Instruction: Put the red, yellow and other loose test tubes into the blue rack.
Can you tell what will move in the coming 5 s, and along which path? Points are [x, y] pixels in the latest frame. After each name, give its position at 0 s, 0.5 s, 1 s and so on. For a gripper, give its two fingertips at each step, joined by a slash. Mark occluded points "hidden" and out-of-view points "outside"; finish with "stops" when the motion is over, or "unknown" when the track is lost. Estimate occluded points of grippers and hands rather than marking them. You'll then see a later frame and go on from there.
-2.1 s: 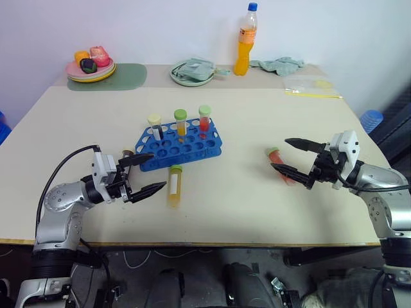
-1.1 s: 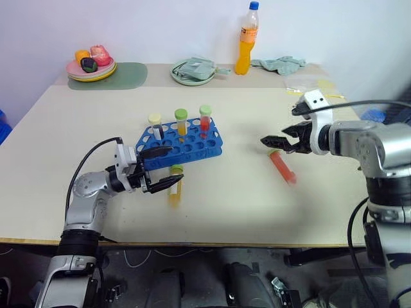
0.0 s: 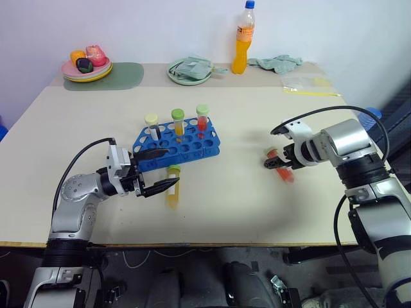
red liquid test tube with green cap: [281, 166] [283, 164] [257, 141] [223, 112] [209, 120] [200, 126] [202, 125] [197, 127] [198, 132] [199, 138] [203, 138]
left gripper: [169, 150]/[180, 178] [169, 148]/[180, 176] [164, 145]/[176, 172] [158, 141]/[170, 167] [154, 140]/[167, 167] [151, 140]/[163, 167] [150, 140]/[163, 167] [151, 138]/[164, 166] [151, 139]/[164, 166] [151, 139]/[164, 166] [151, 143]/[164, 171]
right gripper: [280, 156]/[265, 164] [282, 156]/[272, 162] [260, 132]/[247, 137] [232, 102]/[215, 107] [215, 110]/[200, 115] [206, 115]/[192, 120] [207, 115]/[194, 119] [202, 116]/[188, 121] [205, 117]/[187, 124] [208, 117]/[186, 128] [221, 124]/[205, 142]

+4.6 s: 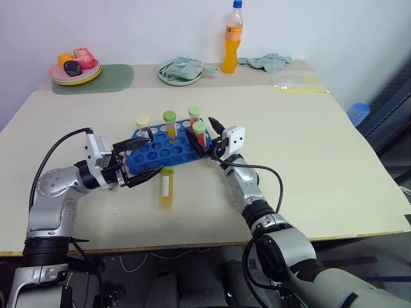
red liquid test tube with green cap: [200, 139] [203, 138] [205, 137] [208, 137] [210, 137] stops
yellow liquid test tube with green cap: [167, 188] [168, 188] [169, 187] [172, 186] [173, 186] [175, 185] [173, 185] [174, 185] [176, 185] [176, 185] [177, 176]
left gripper: [151, 139]/[164, 166] [151, 145]/[164, 172] [151, 153]/[162, 180] [152, 161]/[162, 186] [159, 161]/[168, 178] [167, 162]/[174, 169] [174, 167]/[185, 175] [172, 168]/[187, 181] [169, 174]/[183, 186] [175, 175]/[188, 184] [174, 170]/[184, 176]
right gripper: [209, 117]/[186, 128] [226, 128]/[212, 148] [248, 144]/[244, 175] [261, 153]/[263, 192] [249, 151]/[250, 188] [237, 149]/[238, 184] [235, 148]/[235, 182] [236, 147]/[234, 181] [237, 148]/[235, 180] [239, 146]/[236, 178] [242, 142]/[238, 174]

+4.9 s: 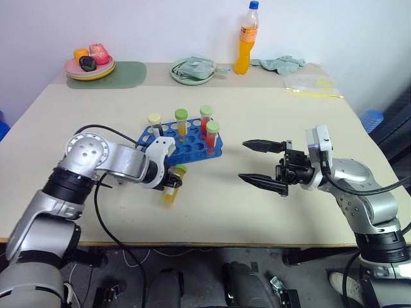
yellow liquid test tube with green cap: [174, 185] [187, 142] [192, 139] [195, 138] [191, 135] [193, 135] [187, 142] [186, 142] stops
left gripper: [172, 178]/[181, 184] [182, 139]/[194, 144] [190, 131]/[201, 139] [195, 128]/[205, 137] [191, 126]/[198, 136] [190, 127]/[200, 135] [179, 120]/[200, 138] [137, 133]/[162, 149] [118, 144]/[123, 149] [119, 152]/[124, 156] [116, 156]/[123, 160]
right gripper: [242, 143]/[238, 175] [241, 139]/[236, 170] [243, 133]/[236, 164] [247, 129]/[240, 159] [249, 129]/[240, 158] [249, 128]/[241, 158] [249, 127]/[241, 157] [248, 126]/[240, 155] [243, 125]/[236, 155] stops

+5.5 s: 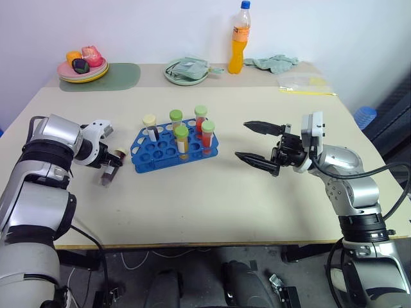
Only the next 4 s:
dark liquid test tube with cream cap: [113, 167] [106, 128] [144, 109] [168, 136] [165, 137] [164, 141] [160, 147] stops
left gripper: [114, 160]/[121, 164] [108, 123]/[113, 127] [138, 103]/[152, 108] [164, 128]/[177, 134] [161, 128]/[173, 136] [157, 131]/[171, 138] [142, 130]/[165, 141] [114, 148]/[131, 169] [132, 151]/[145, 178]
right gripper: [243, 123]/[234, 153] [245, 125]/[236, 154] [247, 123]/[238, 152] [253, 125]/[243, 154] [254, 124]/[244, 153] [254, 124]/[244, 153] [254, 124]/[245, 152] [260, 133]/[252, 162] [293, 150]/[283, 177]

